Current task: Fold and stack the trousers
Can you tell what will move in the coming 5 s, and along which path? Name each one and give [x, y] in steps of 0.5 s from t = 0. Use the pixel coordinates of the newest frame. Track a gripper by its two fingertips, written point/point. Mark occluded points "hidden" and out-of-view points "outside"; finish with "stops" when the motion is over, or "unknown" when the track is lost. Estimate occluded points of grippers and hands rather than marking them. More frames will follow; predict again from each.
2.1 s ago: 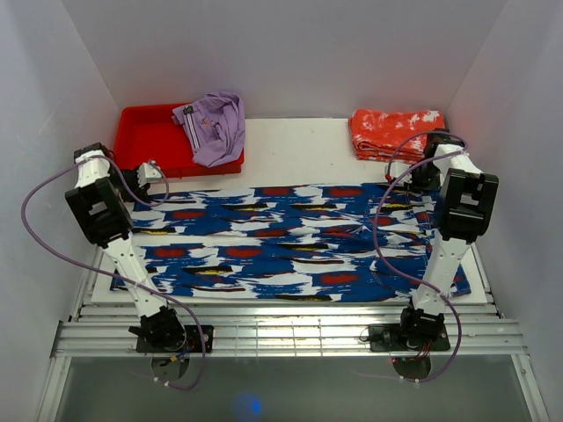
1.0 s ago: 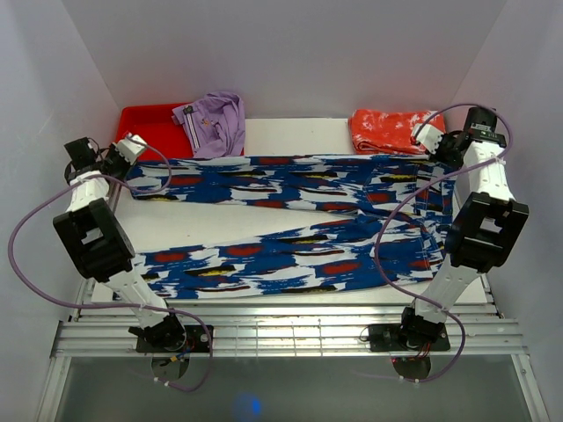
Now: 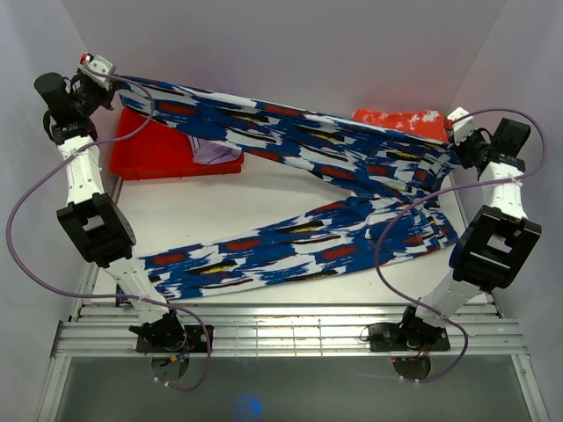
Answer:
blue patterned trousers: [301, 192] [301, 194] [308, 224] [308, 231] [305, 241] [306, 251] [310, 253] stops
robot's left gripper: [116, 77]/[116, 77] [125, 76]/[125, 76] [134, 139]/[134, 139] [126, 157]/[126, 157] [130, 222]/[130, 222] [138, 258]/[138, 258] [126, 260]/[134, 273] [134, 254]/[141, 269] [150, 259]/[154, 274] [152, 266]/[152, 266] [144, 235]/[144, 235]
robot's right gripper: [457, 150]/[457, 150] [458, 164]/[458, 164] [462, 192]/[462, 192] [463, 198]/[463, 198] [464, 255]/[464, 255] [463, 267]/[463, 267] [469, 270]/[469, 270] [470, 270]/[470, 270] [474, 263]/[474, 263] [474, 263]/[474, 263] [478, 250]/[478, 250]

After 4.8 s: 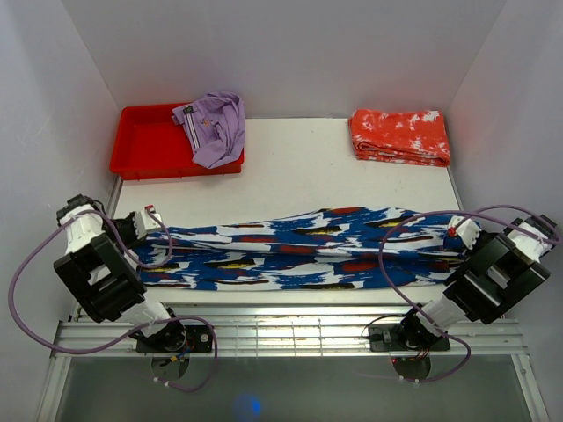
blue patterned trousers: [311, 251] [311, 251] [316, 259] [310, 241] [304, 228] [303, 225] [303, 225] [303, 225] [303, 225] [299, 225] [297, 228]
robot's left gripper: [145, 242]/[145, 242] [138, 242]/[138, 242] [153, 291]/[153, 291] [144, 266]/[144, 266] [136, 239]/[136, 239] [135, 237]/[135, 237] [135, 237]/[135, 237] [135, 237]/[135, 237] [134, 235]/[134, 235] [124, 208]/[124, 208] [124, 231]/[124, 231]
robot's right gripper: [473, 258]/[473, 258] [482, 246]/[482, 246] [471, 273]/[471, 273] [458, 259]/[458, 259] [463, 231]/[471, 215] [352, 225]/[352, 214] [321, 243]/[320, 233] [323, 251]/[323, 240] [324, 244]/[324, 244] [325, 227]/[325, 227] [324, 250]/[324, 250]

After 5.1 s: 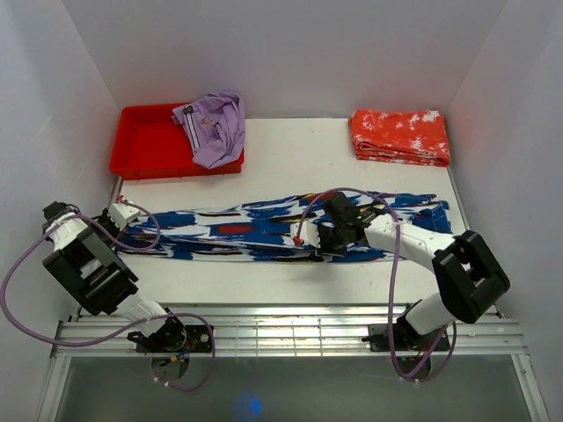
blue patterned trousers: [297, 229] [297, 231] [297, 231] [296, 234] [295, 241] [295, 242] [295, 242] [293, 241] [290, 240] stops
robot's left gripper: [126, 235]/[126, 235] [101, 232]/[114, 248] [153, 201]/[166, 215] [256, 213]/[261, 226] [293, 247]/[292, 264] [288, 252]/[288, 269] [287, 252]/[288, 266] [286, 261]/[286, 261] [283, 260]/[283, 271] [309, 240]/[310, 254] [329, 251]/[330, 265]
robot's right gripper: [324, 253]/[324, 253] [329, 270]/[328, 252] [356, 215]/[363, 203] [356, 254]/[360, 249] [336, 184]/[342, 178] [321, 204]/[329, 197] [324, 218]/[324, 218] [323, 201]/[323, 201] [325, 203]/[334, 195] [426, 195]/[439, 192] [433, 235]/[444, 237]

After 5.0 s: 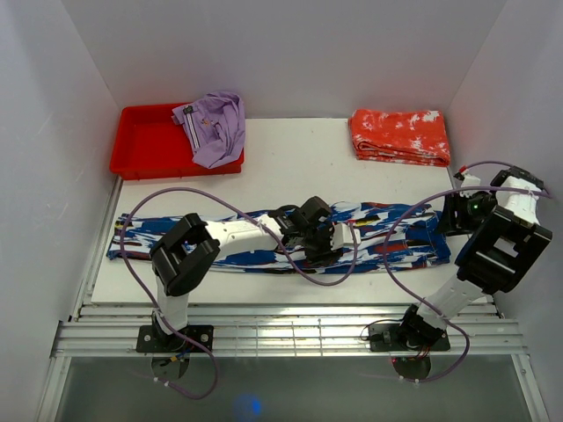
blue patterned trousers: [289, 239] [289, 239] [289, 239] [289, 239] [290, 239] [291, 241] [291, 241] [291, 241] [299, 240] [302, 240] [303, 240]
robot's left gripper: [328, 250]/[329, 264] [330, 250]/[331, 264] [326, 251]/[328, 265] [305, 234]/[310, 248] [283, 224]/[290, 230] [282, 223]/[290, 229] [285, 216]/[291, 230] [153, 207]/[172, 206] [118, 248]/[134, 239] [123, 255]/[137, 244] [119, 252]/[133, 243]
robot's right gripper: [434, 233]/[445, 234] [436, 239]/[449, 242] [437, 243]/[443, 244] [434, 237]/[437, 238] [439, 232]/[439, 232] [439, 252]/[439, 252] [436, 238]/[455, 239] [433, 244]/[444, 246] [449, 243]/[450, 243] [456, 242]/[456, 242] [458, 241]/[458, 241]

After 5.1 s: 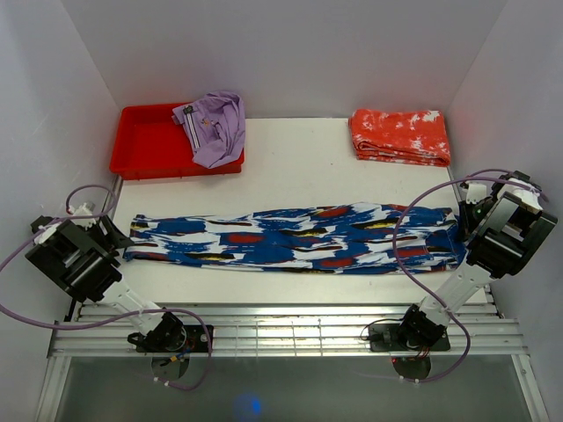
robot's left gripper: [118, 253]/[133, 243] [142, 240]/[146, 237] [124, 219]/[124, 219] [203, 201]/[203, 201] [278, 214]/[278, 214] [284, 228]/[302, 226] [220, 190]/[243, 188] [240, 217]/[256, 233] [265, 235]/[276, 256] [271, 233]/[279, 251] [266, 242]/[270, 254]
robot's right gripper: [458, 241]/[458, 241] [458, 241]/[458, 241] [440, 237]/[440, 237] [416, 233]/[417, 233] [413, 234]/[413, 234] stops

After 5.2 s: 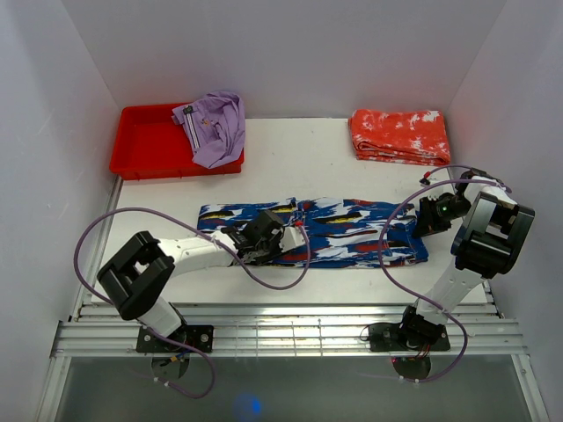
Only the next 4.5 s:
blue patterned trousers: [310, 233] [310, 233] [309, 233] [307, 234] [305, 235] [305, 235] [305, 235] [305, 235] [298, 233] [281, 228]
robot's left gripper: [265, 242]/[269, 253] [263, 241]/[265, 248] [254, 251]/[254, 251] [249, 239]/[255, 255] [199, 202]/[217, 209] [175, 231]/[188, 222] [186, 240]/[195, 229] [200, 239]/[201, 235] [196, 232]/[196, 232] [178, 204]/[178, 204]
robot's right gripper: [413, 236]/[413, 236] [413, 236]/[413, 236] [413, 237]/[413, 237] [412, 237]/[413, 237] [405, 190]/[419, 185] [285, 197]/[289, 192] [292, 213]/[296, 211] [298, 208]/[302, 205] [284, 217]/[287, 216] [281, 228]/[284, 226]

